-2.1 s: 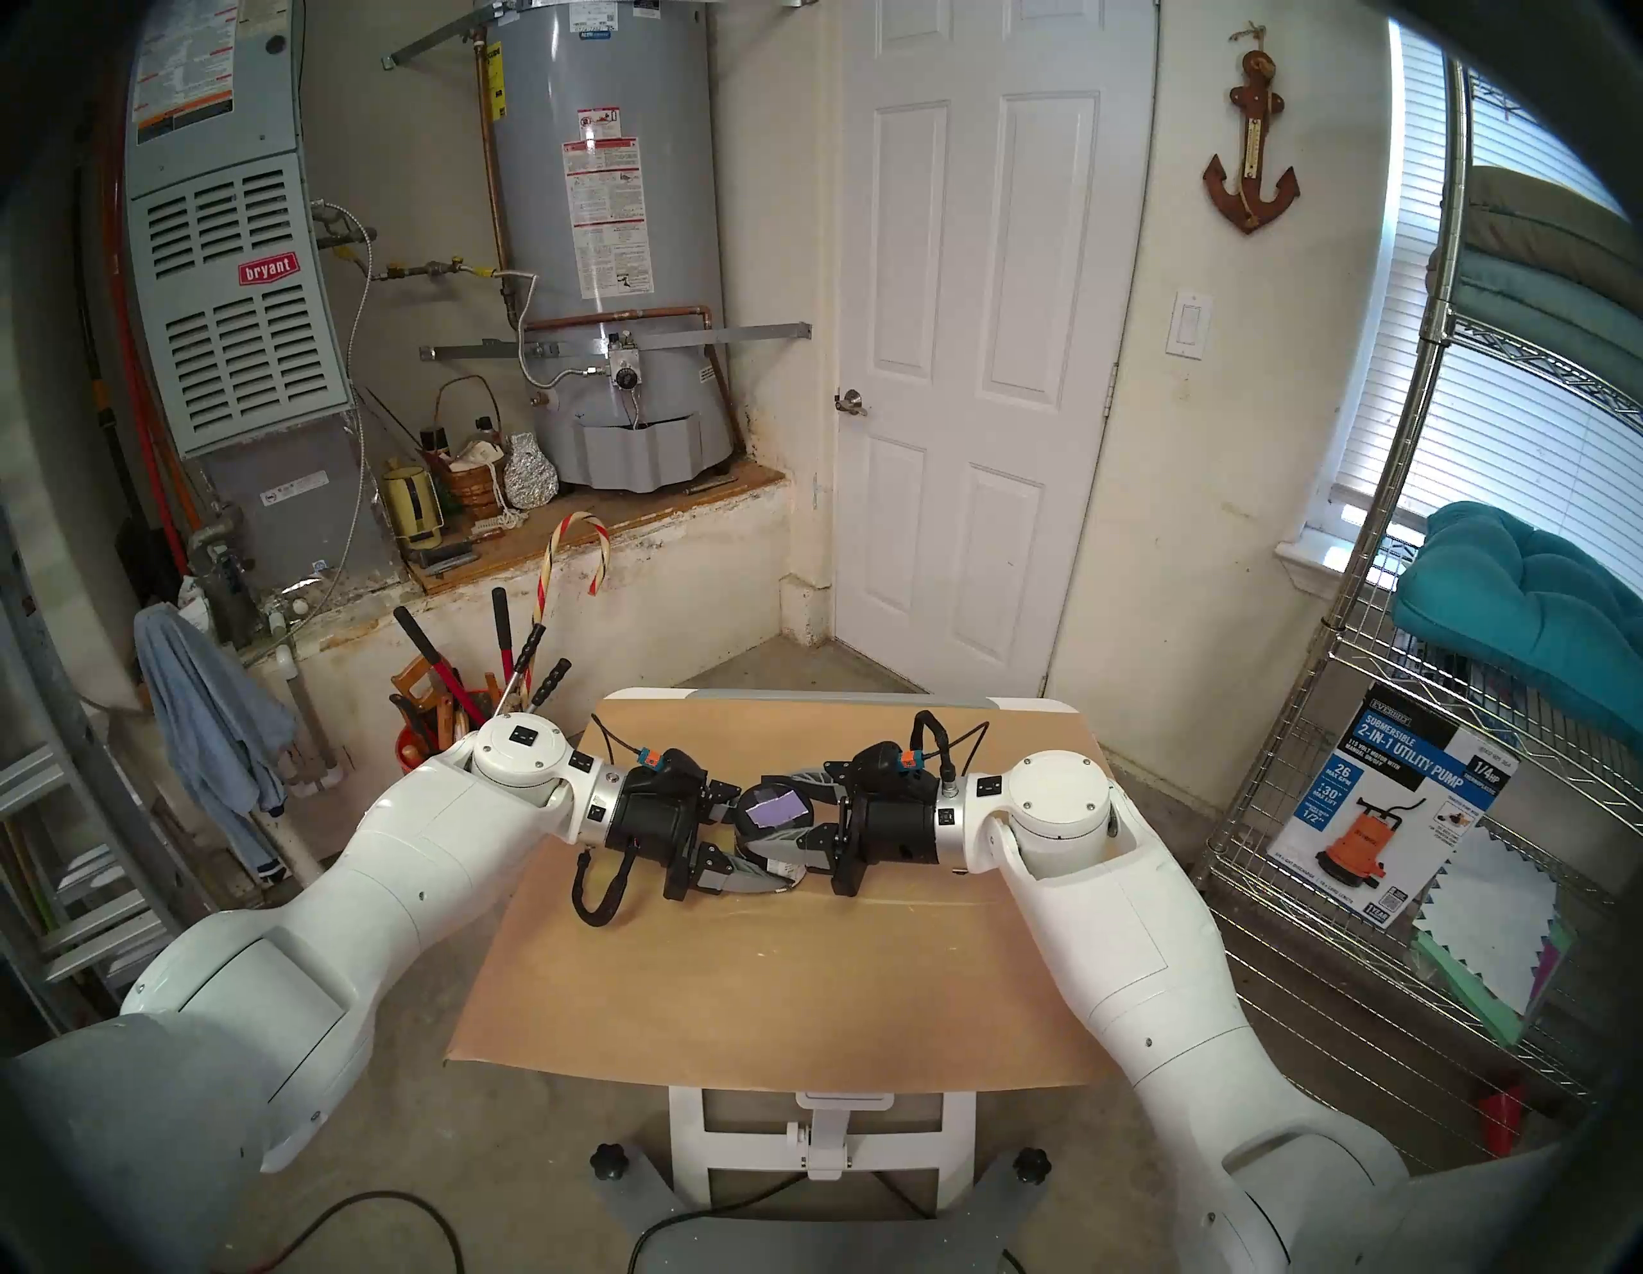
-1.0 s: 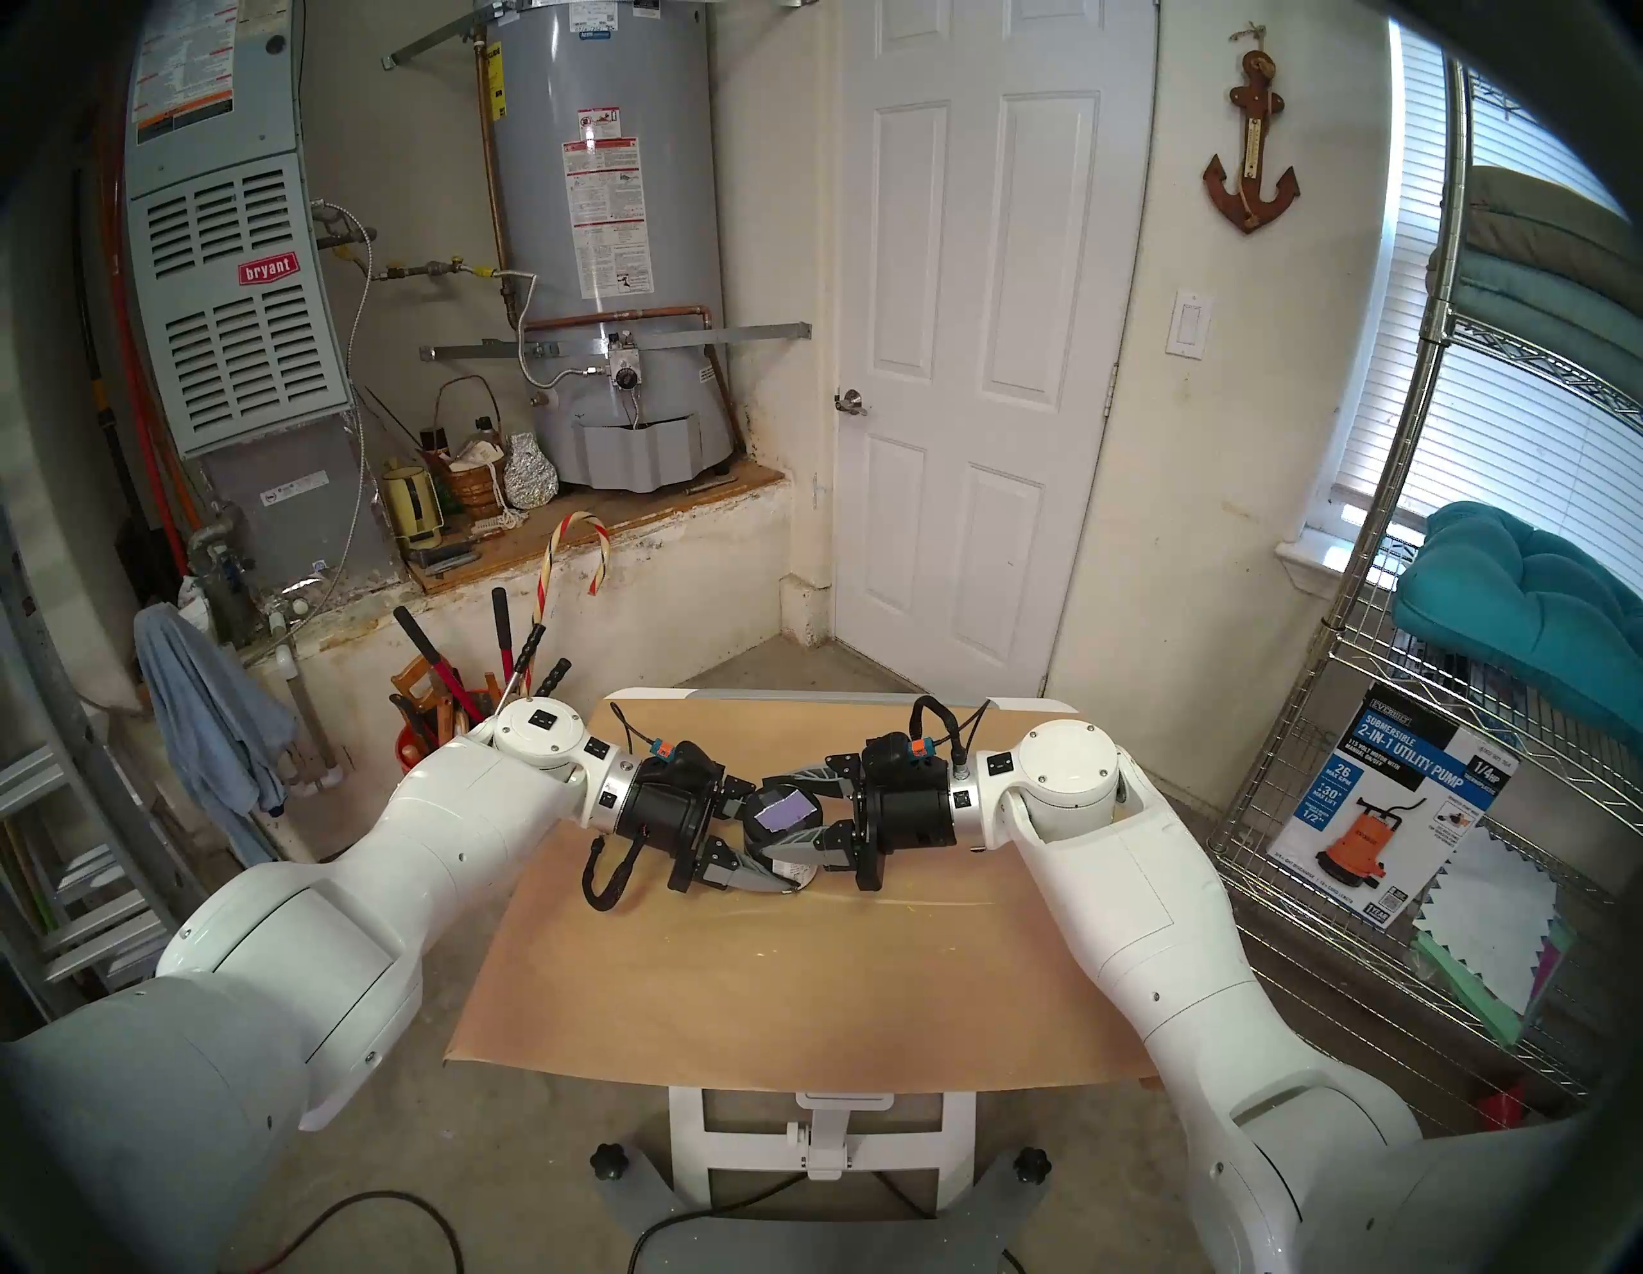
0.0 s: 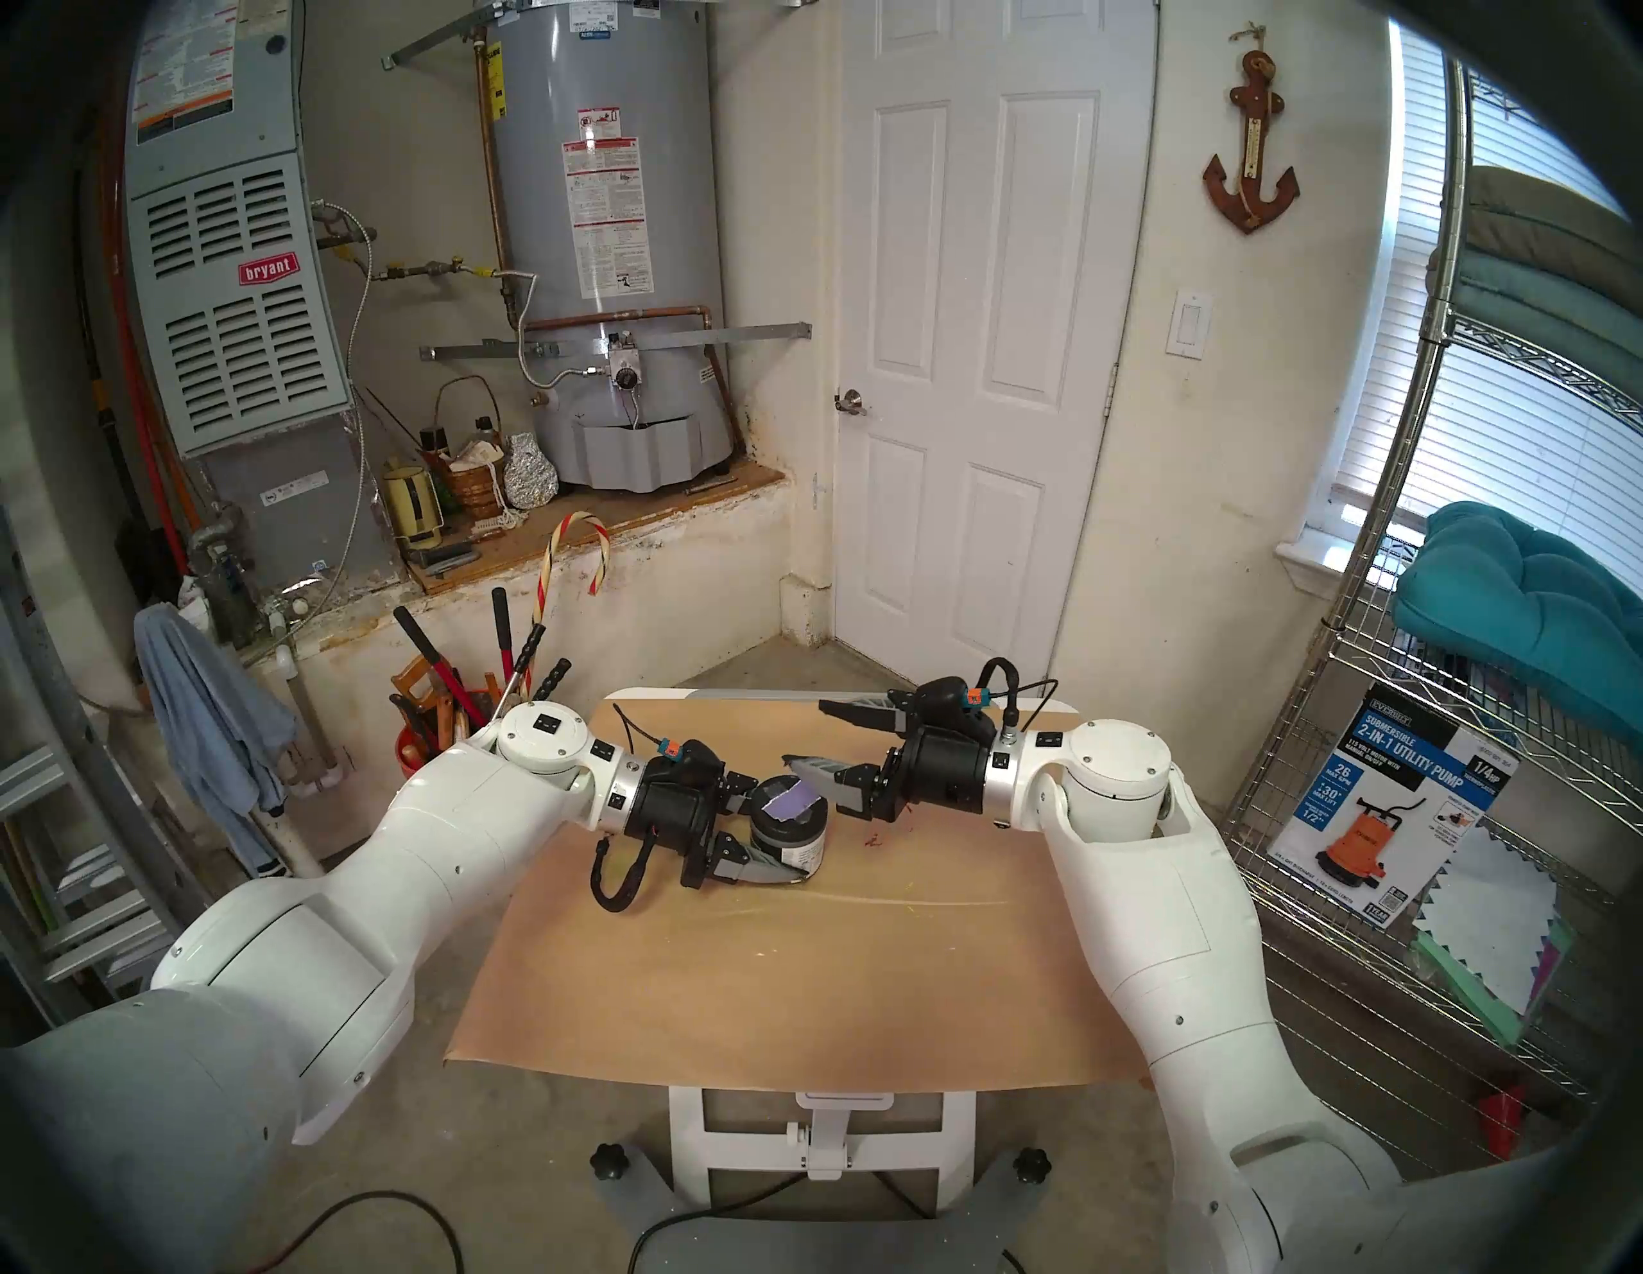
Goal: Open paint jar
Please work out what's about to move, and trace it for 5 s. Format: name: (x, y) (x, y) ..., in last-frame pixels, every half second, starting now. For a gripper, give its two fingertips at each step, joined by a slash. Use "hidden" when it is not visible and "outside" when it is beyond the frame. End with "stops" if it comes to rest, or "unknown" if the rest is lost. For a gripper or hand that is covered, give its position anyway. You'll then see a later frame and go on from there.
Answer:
purple paint jar: (788, 827) (816, 819) (818, 813) (818, 809) (815, 809) (812, 809) (811, 809) (811, 809) (805, 813) (791, 822) (788, 829)
black jar lid with purple inside: (788, 807) (814, 799) (817, 793) (818, 789) (814, 789) (810, 789) (810, 789) (811, 789) (805, 791) (789, 801) (787, 807)
robot's left gripper: (800, 824)/(799, 862) (826, 811)/(832, 849) (826, 803)/(838, 840) (824, 804)/(837, 841) (820, 804)/(833, 841) (816, 804)/(828, 841) (815, 804)/(827, 841) (816, 804)/(827, 841) (811, 806)/(822, 843) (797, 820)/(801, 858) (800, 829)/(798, 867)
robot's right gripper: (821, 712)/(787, 760) (841, 714)/(795, 753) (856, 733)/(802, 774) (837, 761)/(778, 800) (833, 767)/(772, 805) (831, 768)/(771, 805) (831, 768)/(771, 802) (833, 769)/(774, 801) (818, 776)/(781, 803) (792, 786)/(766, 819) (787, 794)/(768, 832)

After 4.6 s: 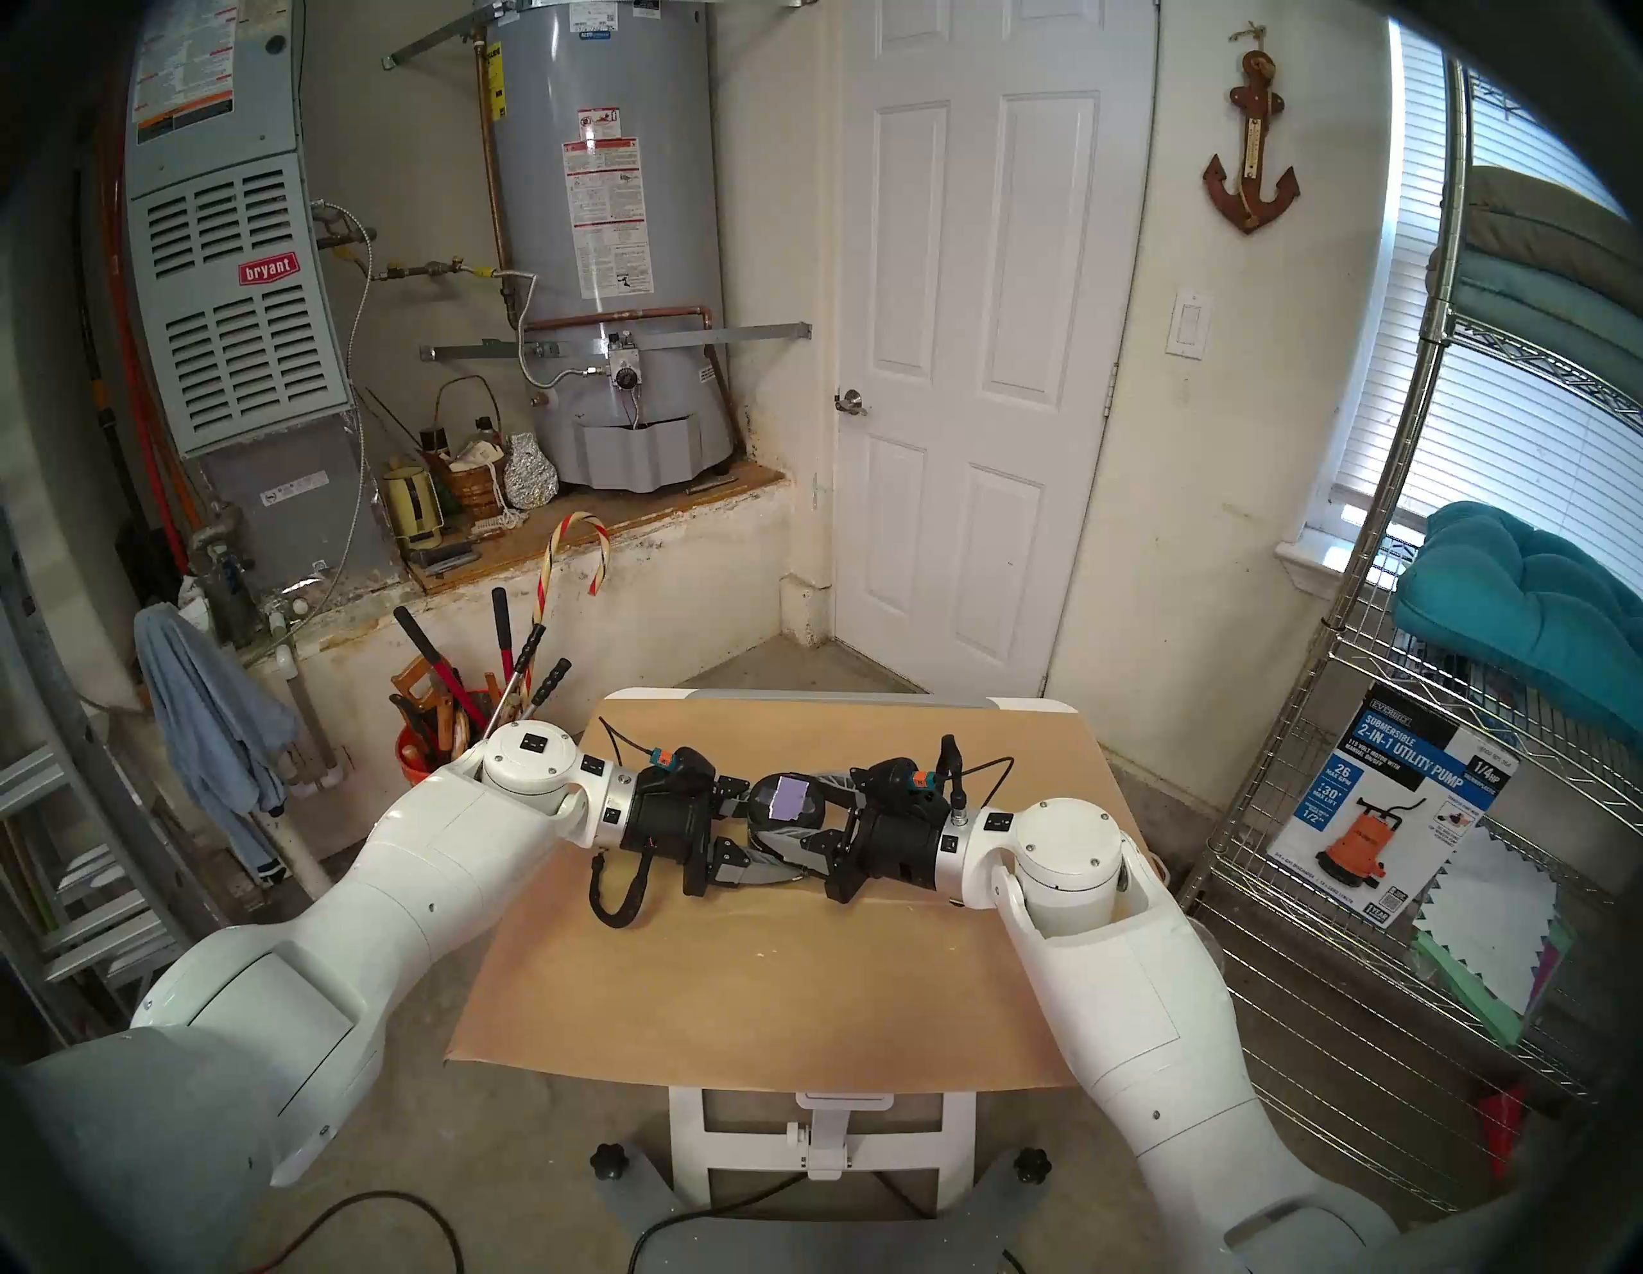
black jar lid with purple inside: (786, 804) (787, 808) (785, 811) (785, 809) (787, 804) (788, 800) (787, 799) (829, 858) (830, 910) (811, 914) (811, 912)
robot's right gripper: (790, 788)/(764, 822) (787, 795)/(769, 833) (780, 800)/(767, 839) (780, 796)/(770, 835) (776, 781)/(764, 842) (781, 759)/(765, 820) (783, 759)/(765, 819) (773, 775)/(756, 838) (779, 760)/(758, 819) (804, 730)/(778, 776) (822, 726)/(794, 768)

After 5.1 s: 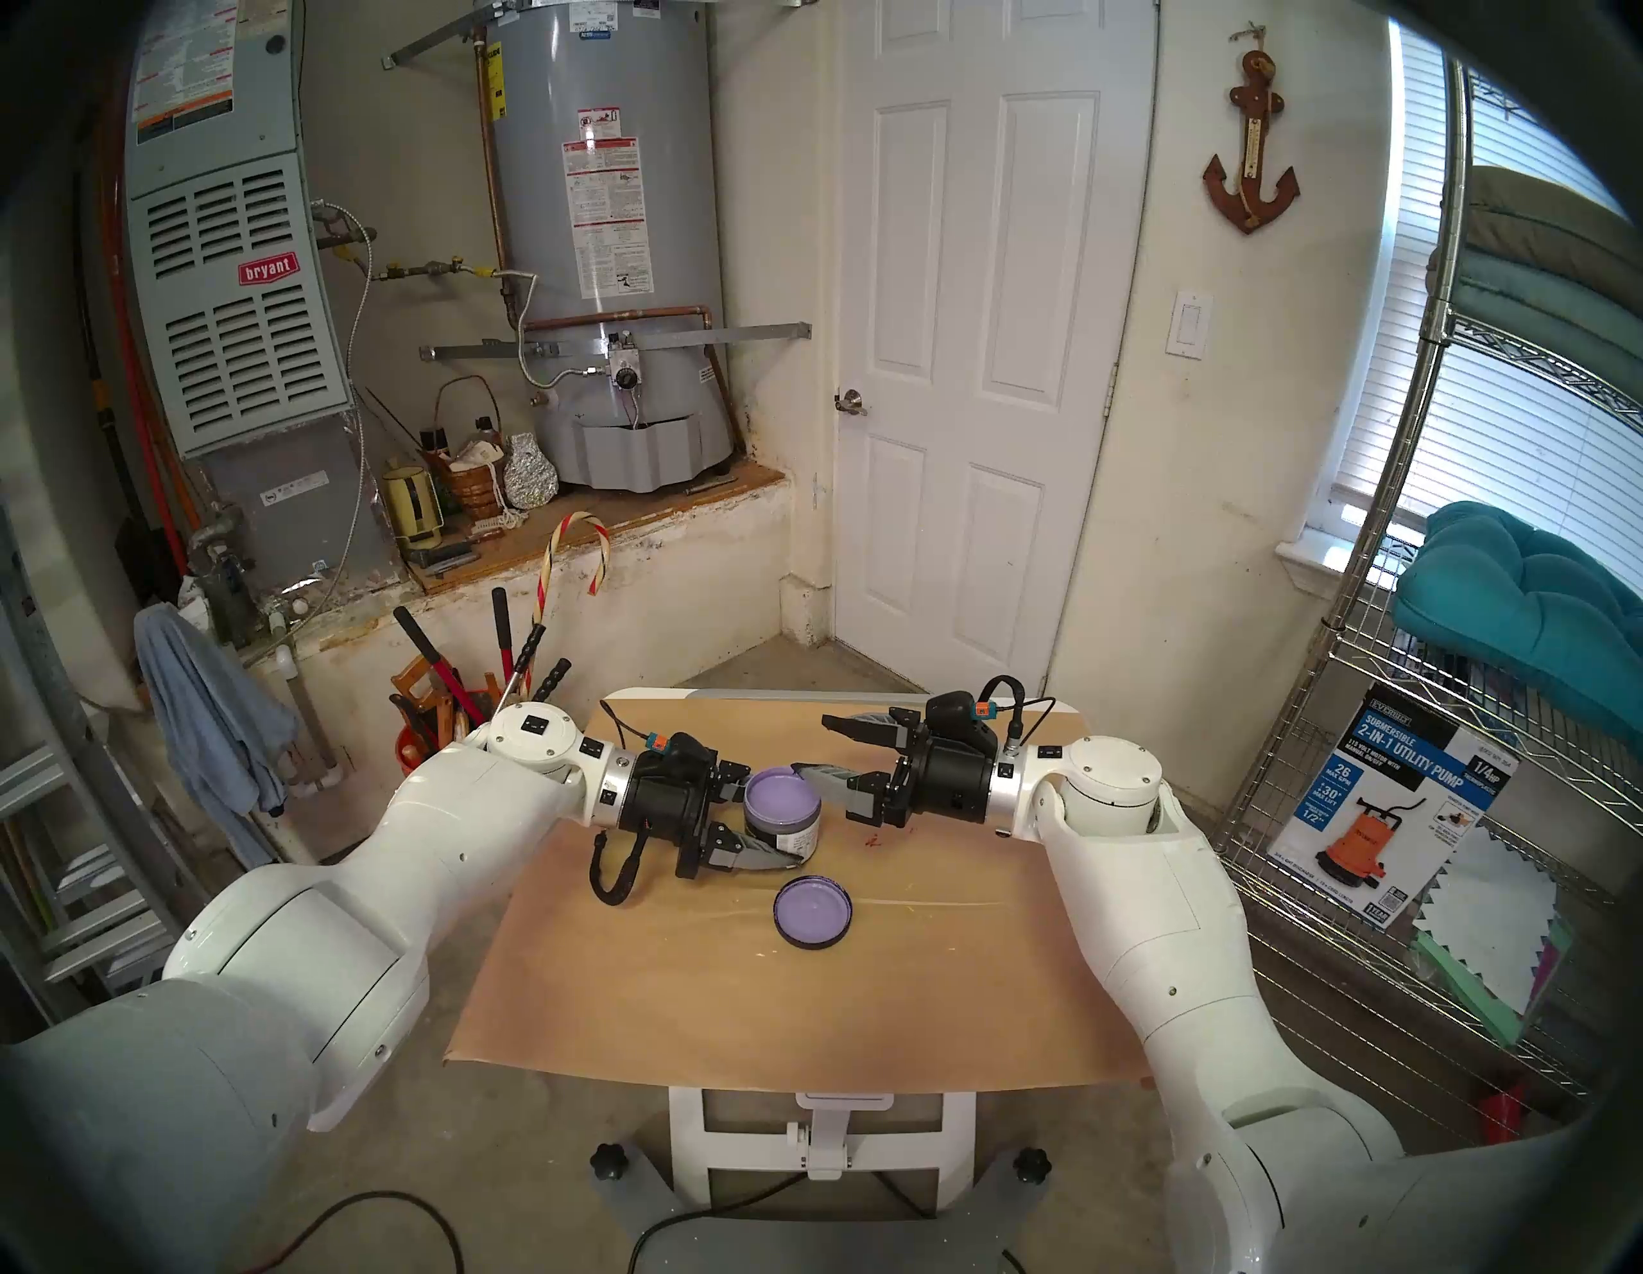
robot's left gripper: (795, 809)/(794, 847) (790, 821)/(791, 860) (779, 814)/(783, 852) (775, 805)/(781, 841) (777, 803)/(782, 840) (777, 803)/(782, 842) (780, 798)/(787, 844) (780, 783)/(790, 840) (785, 779)/(793, 837) (787, 767)/(795, 825) (787, 755)/(796, 814)
robot's right gripper: (826, 725)/(797, 767) (853, 721)/(822, 761) (863, 727)/(832, 767) stops

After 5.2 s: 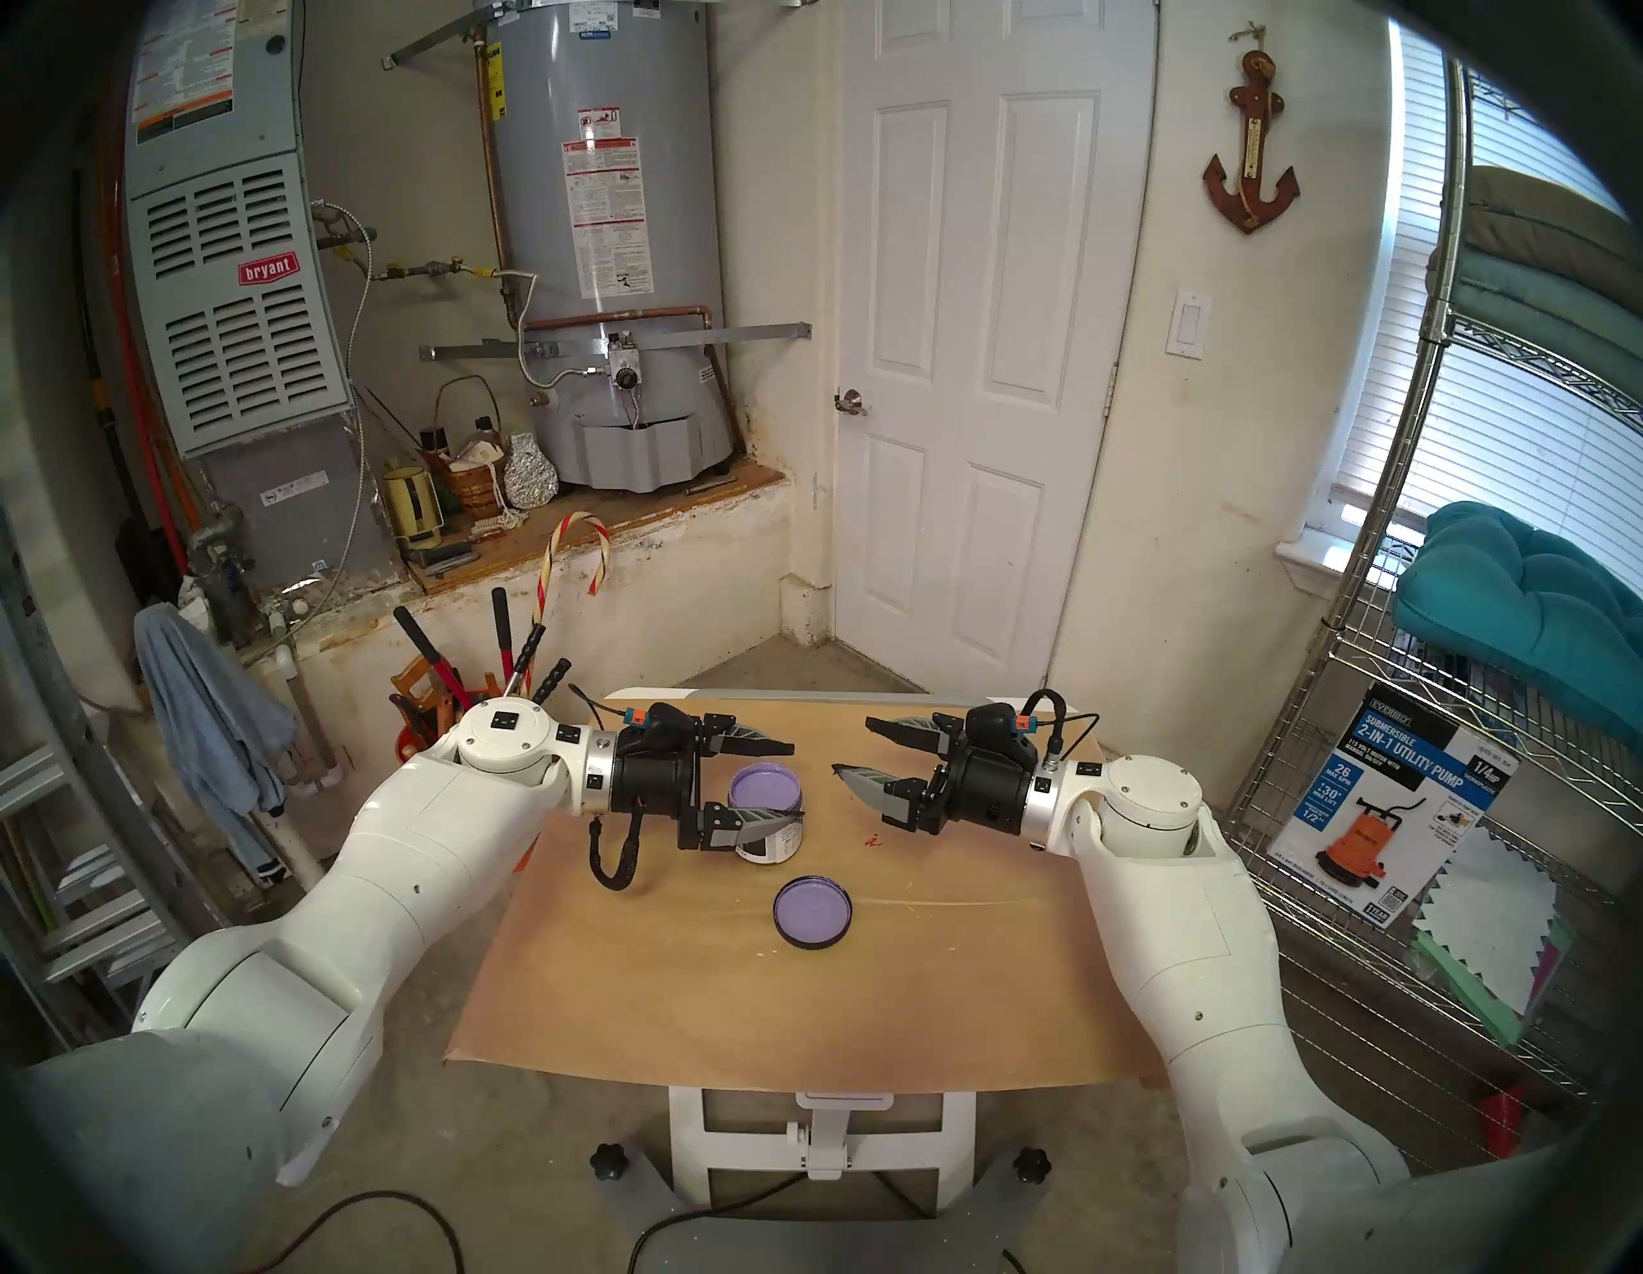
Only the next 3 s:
robot's left gripper: (788, 751)/(796, 811) (788, 718)/(801, 777) (721, 599)/(756, 649) (680, 567)/(732, 599) (645, 548)/(707, 572) (634, 553)/(702, 573) (634, 556)/(702, 575)
robot's right gripper: (869, 727)/(837, 768) (891, 696)/(853, 728) (915, 647)/(865, 670) (937, 596)/(878, 611) (979, 587)/(914, 593) stops

